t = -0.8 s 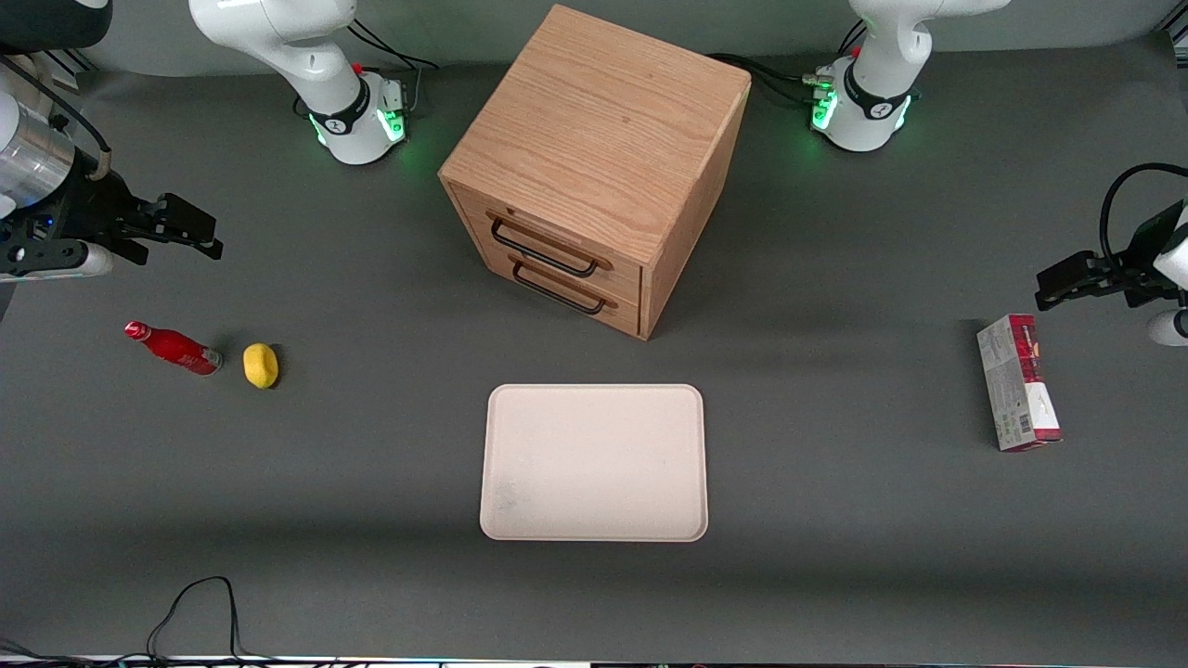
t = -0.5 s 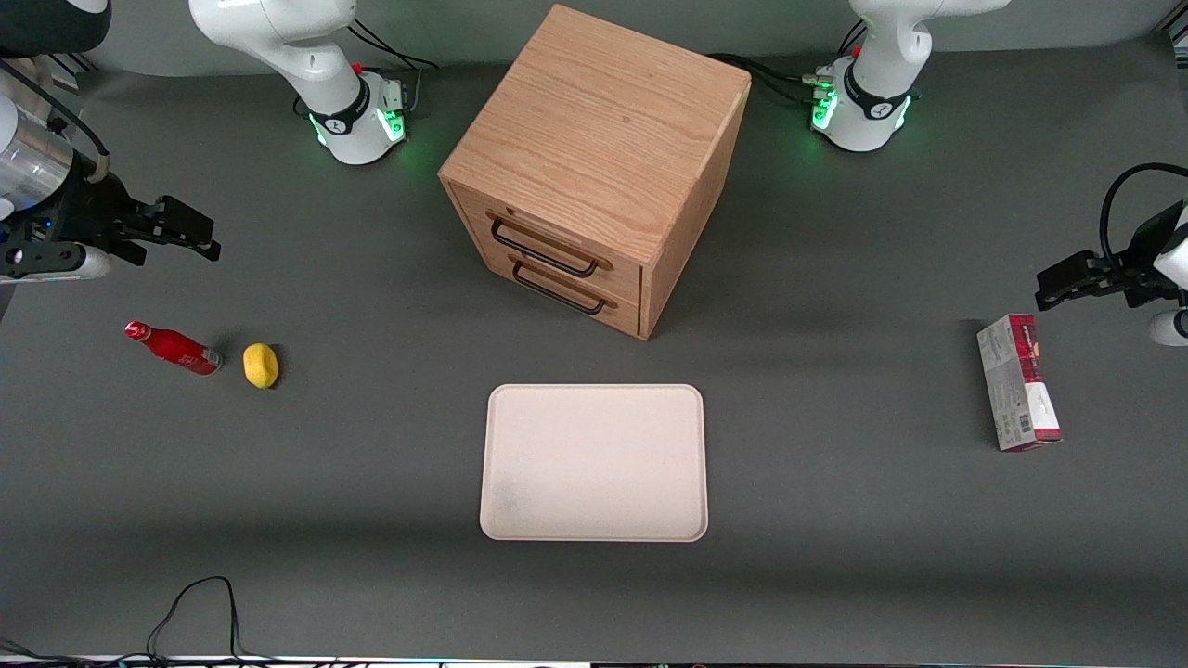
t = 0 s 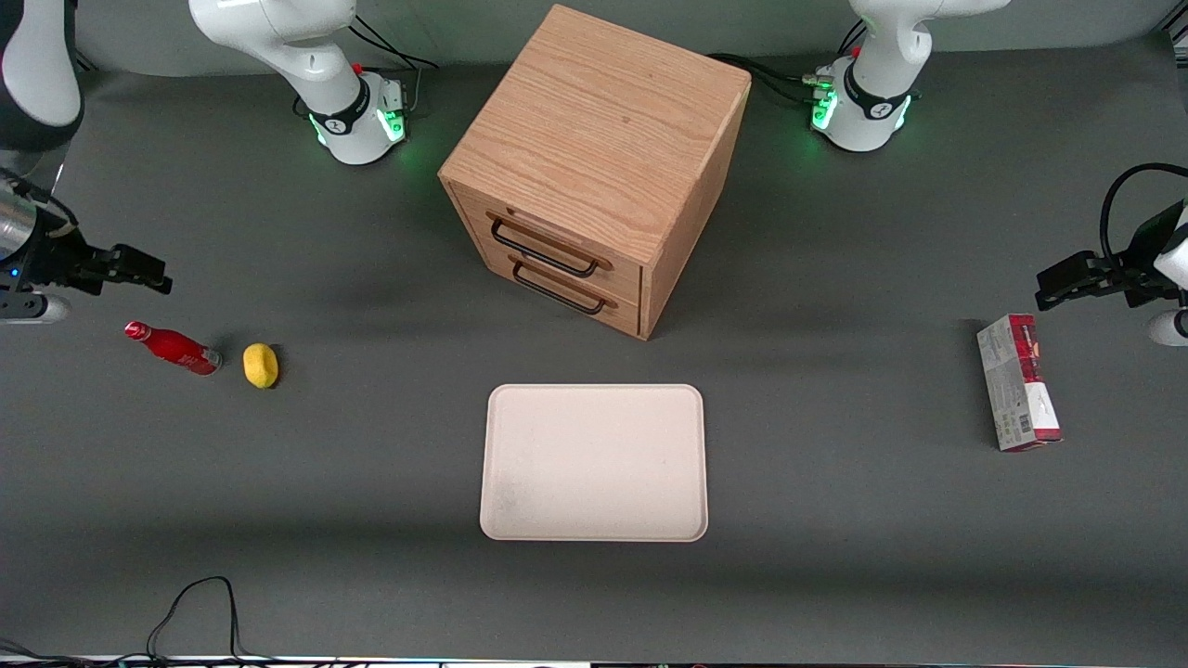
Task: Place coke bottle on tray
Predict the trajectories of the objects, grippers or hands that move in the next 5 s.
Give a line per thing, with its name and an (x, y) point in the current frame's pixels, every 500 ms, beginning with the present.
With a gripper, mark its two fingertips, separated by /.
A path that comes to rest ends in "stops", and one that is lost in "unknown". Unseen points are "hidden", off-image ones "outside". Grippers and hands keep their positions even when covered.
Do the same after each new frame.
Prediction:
red coke bottle: (176, 349) (176, 349) (176, 349) (176, 349) (179, 353) (187, 371) (189, 355) (281, 364) (425, 408) (493, 466) (501, 487)
gripper: (106, 288)/(170, 287) (79, 316)/(137, 310) (100, 332)/(154, 327) (116, 335)/(164, 332) (144, 340)/(162, 338) (162, 366)/(180, 365) (119, 346)/(141, 347) (241, 323)/(266, 326) (395, 394)/(419, 396) (472, 460)/(494, 461) (479, 478)/(499, 479)

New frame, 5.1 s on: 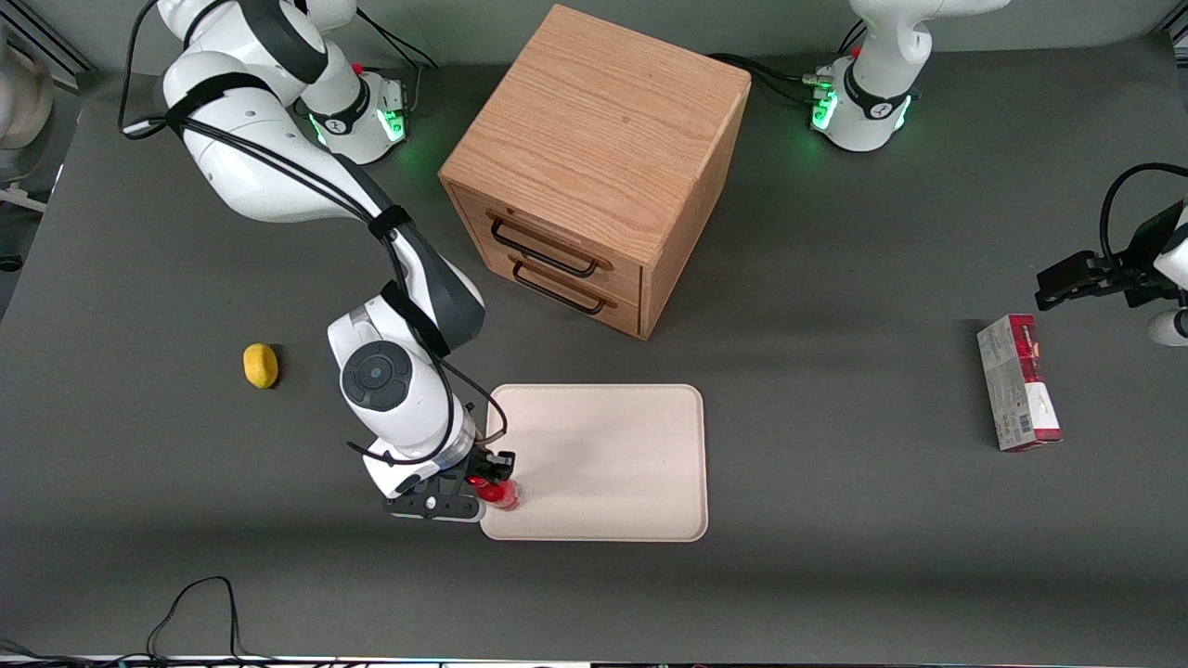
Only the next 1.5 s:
gripper: (475, 479)/(497, 480) (446, 478)/(504, 481) (331, 413)/(398, 414) (176, 295)/(247, 291)

